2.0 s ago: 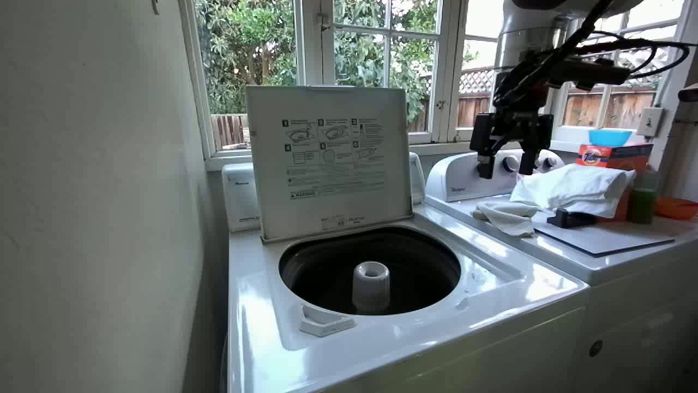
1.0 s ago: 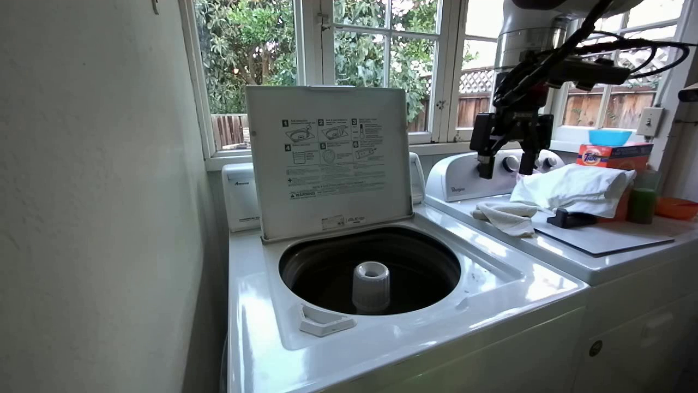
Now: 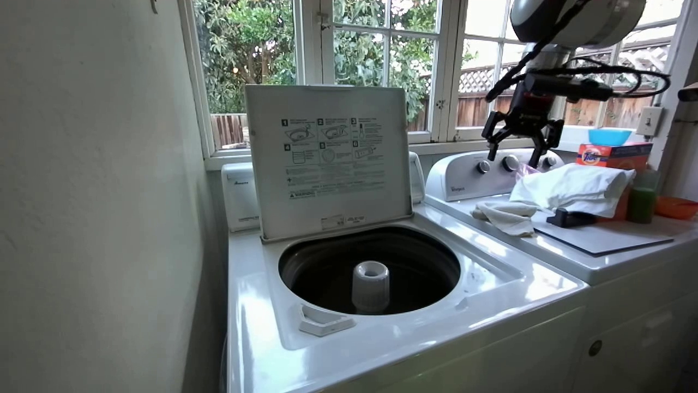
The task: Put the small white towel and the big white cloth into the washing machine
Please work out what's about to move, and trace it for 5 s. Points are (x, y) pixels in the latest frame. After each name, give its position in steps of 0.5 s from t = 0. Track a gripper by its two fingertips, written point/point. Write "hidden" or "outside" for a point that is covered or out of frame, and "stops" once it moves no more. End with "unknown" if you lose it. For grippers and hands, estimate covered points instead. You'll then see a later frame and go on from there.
small white towel: (505, 217) (505, 217) (505, 217) (505, 217) (505, 217) (505, 217) (503, 217) (498, 207) (493, 198) (463, 191) (441, 201)
gripper: (532, 167)/(493, 162) (524, 174)/(487, 172) (524, 181)/(489, 178) (521, 184)/(487, 180) (509, 195)/(479, 191) (508, 206)/(480, 202) (499, 215)/(482, 212) (494, 210)/(492, 209) (488, 181)/(485, 181) (458, 165)/(455, 165) (432, 175)/(429, 175)

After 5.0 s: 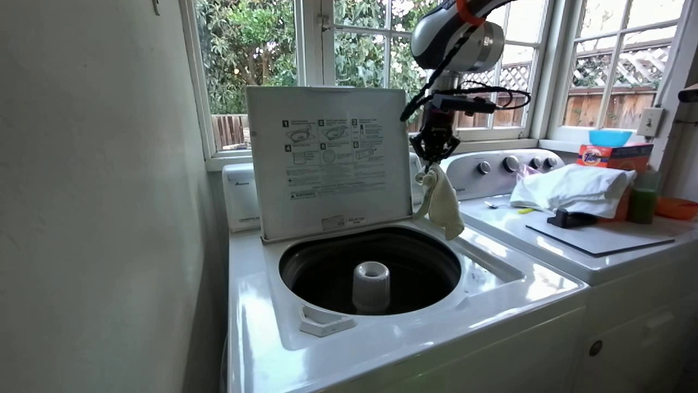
small white towel: (441, 201) (428, 208) (428, 209) hidden hidden hidden hidden hidden hidden hidden hidden
gripper: (432, 175)/(429, 175) (418, 182)/(416, 182) (418, 182)/(416, 182) (413, 181)/(408, 181) (428, 173)/(406, 173) (478, 164)/(448, 162) (511, 179)/(481, 176) (531, 185)/(502, 180) (536, 183)/(508, 179) (571, 192)/(546, 187) (582, 195)/(562, 189)

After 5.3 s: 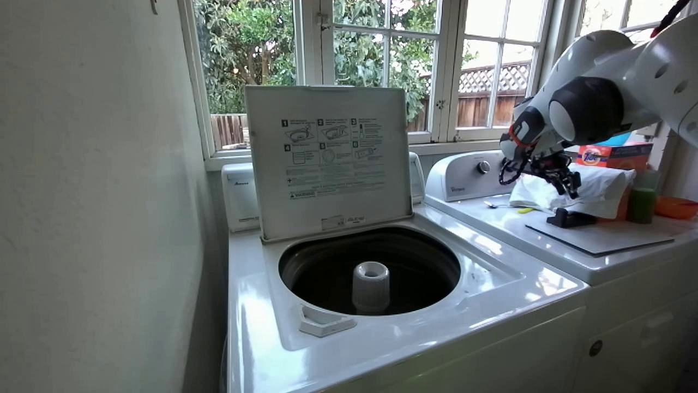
big white cloth: (574, 191) (574, 191) (572, 190) (561, 183) (550, 180) (502, 171) (484, 173) (481, 158) (476, 138) (438, 140) (382, 178)
gripper: (575, 197)/(563, 194) (567, 197)/(567, 197) (545, 177)/(545, 177) (519, 126)/(519, 125) (491, 105)/(491, 105) (480, 98)/(480, 98) (488, 99)/(487, 99) (482, 90)/(482, 90) (483, 15)/(483, 15) (433, 4)/(432, 4) (396, 50)/(395, 50)

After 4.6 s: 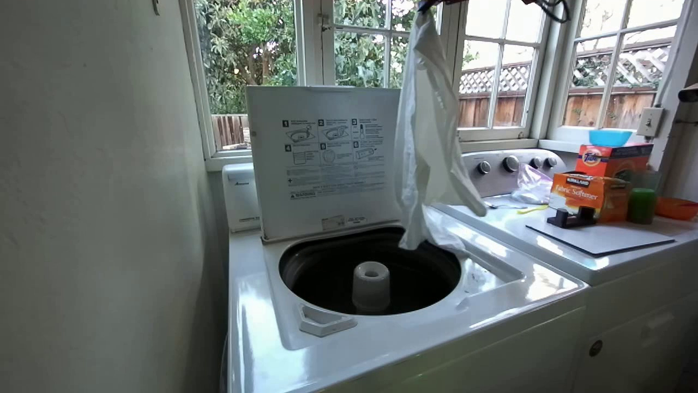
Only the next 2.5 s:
big white cloth: (430, 142) (375, 190) (387, 278) hidden hidden hidden
gripper: (420, 9)/(420, 8) (396, 65)/(396, 65) (409, 126)/(402, 123) (426, 113)/(405, 104) (469, 103)/(446, 81) (472, 102)/(449, 79)

